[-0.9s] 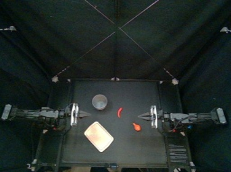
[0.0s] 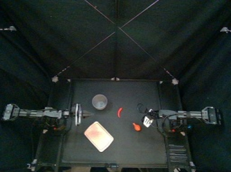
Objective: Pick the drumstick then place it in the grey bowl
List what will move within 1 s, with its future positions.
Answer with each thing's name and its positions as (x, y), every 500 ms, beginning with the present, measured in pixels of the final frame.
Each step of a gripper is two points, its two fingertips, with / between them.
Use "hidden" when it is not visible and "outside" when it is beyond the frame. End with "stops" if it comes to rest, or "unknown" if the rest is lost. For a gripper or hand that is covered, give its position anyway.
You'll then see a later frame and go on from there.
right gripper: (144, 122)/(143, 121) (138, 124)/(137, 123) (138, 128)/(132, 124)

